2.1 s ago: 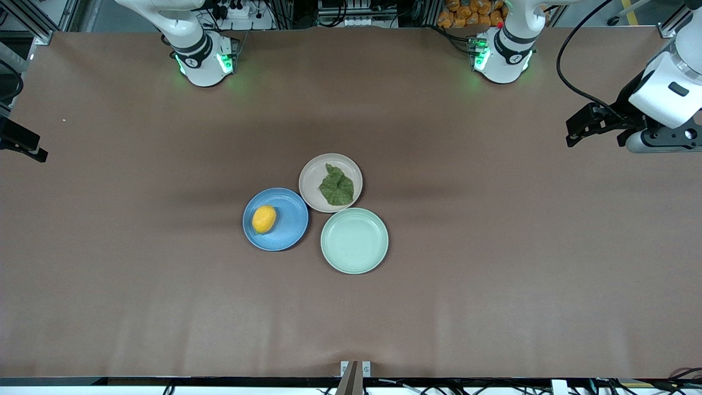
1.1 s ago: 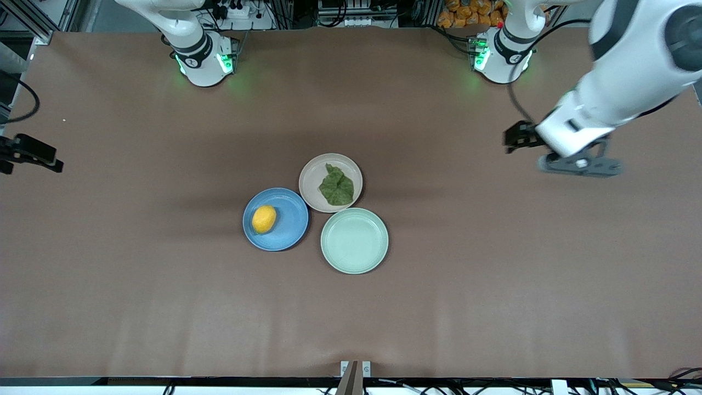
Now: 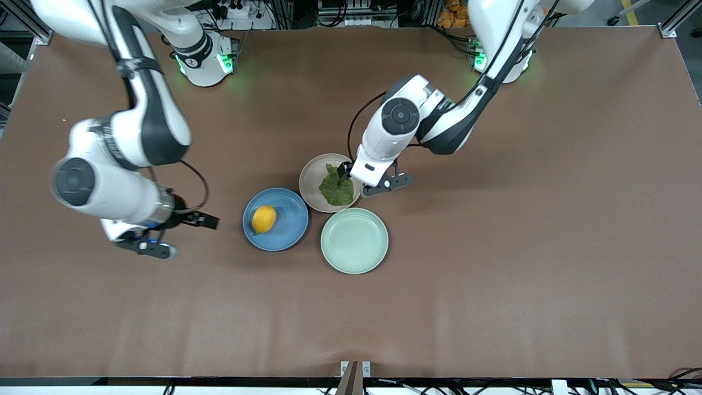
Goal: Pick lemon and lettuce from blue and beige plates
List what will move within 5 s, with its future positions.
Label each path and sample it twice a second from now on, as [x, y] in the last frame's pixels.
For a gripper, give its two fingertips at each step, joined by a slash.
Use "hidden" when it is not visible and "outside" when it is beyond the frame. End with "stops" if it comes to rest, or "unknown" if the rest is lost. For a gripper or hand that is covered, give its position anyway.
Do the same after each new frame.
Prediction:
yellow lemon: [263, 219] [263, 219] [263, 219] [263, 219] [263, 219] [263, 219] [263, 221] [238, 219] [195, 219] [179, 219] [178, 218]
robot's left gripper: [347, 178]/[375, 169] [332, 193]/[357, 181] [328, 193]/[351, 179] [322, 184]/[345, 171] [326, 183]/[347, 173] [331, 184]/[349, 175] [335, 184]/[345, 180] [340, 182]/[341, 182] [348, 182]/[349, 181] [370, 184]/[371, 183] [444, 201]/[445, 200]
robot's right gripper: [185, 217]/[217, 225] [236, 218]/[263, 232] [249, 218]/[275, 232] [251, 215]/[276, 229] [249, 213]/[274, 226] [249, 212]/[273, 225] [254, 216]/[271, 224] [237, 216]/[256, 222] [184, 219]/[203, 222] [164, 221]/[183, 221] [163, 218]/[182, 220]

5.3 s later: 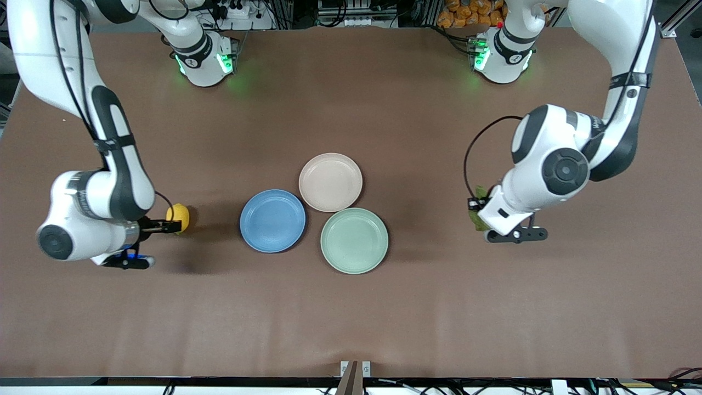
green lettuce leaf: [485, 211] [508, 216] [511, 219] [504, 225] stops
robot's left gripper: [481, 210]/[482, 210] [508, 217]/[510, 217] [509, 214]/[510, 214] [502, 215]/[508, 215] [505, 215]/[537, 216] [527, 196]/[569, 196] [556, 172]/[602, 171] [562, 156]/[609, 155] [570, 147]/[617, 145] stops
robot's right gripper: [151, 222]/[180, 223] [103, 216]/[139, 218] [41, 180]/[85, 182] [18, 164]/[65, 168] [23, 161]/[69, 164] [27, 161]/[72, 164] [33, 153]/[77, 157] stops

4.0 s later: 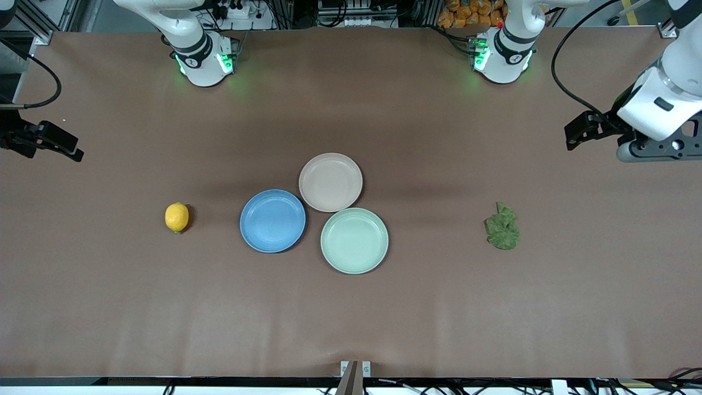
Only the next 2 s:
robot's left gripper: [570, 147]/[617, 145] [572, 143]/[620, 141] [572, 143]/[620, 141] [572, 143]/[620, 142] [587, 145]/[635, 142]

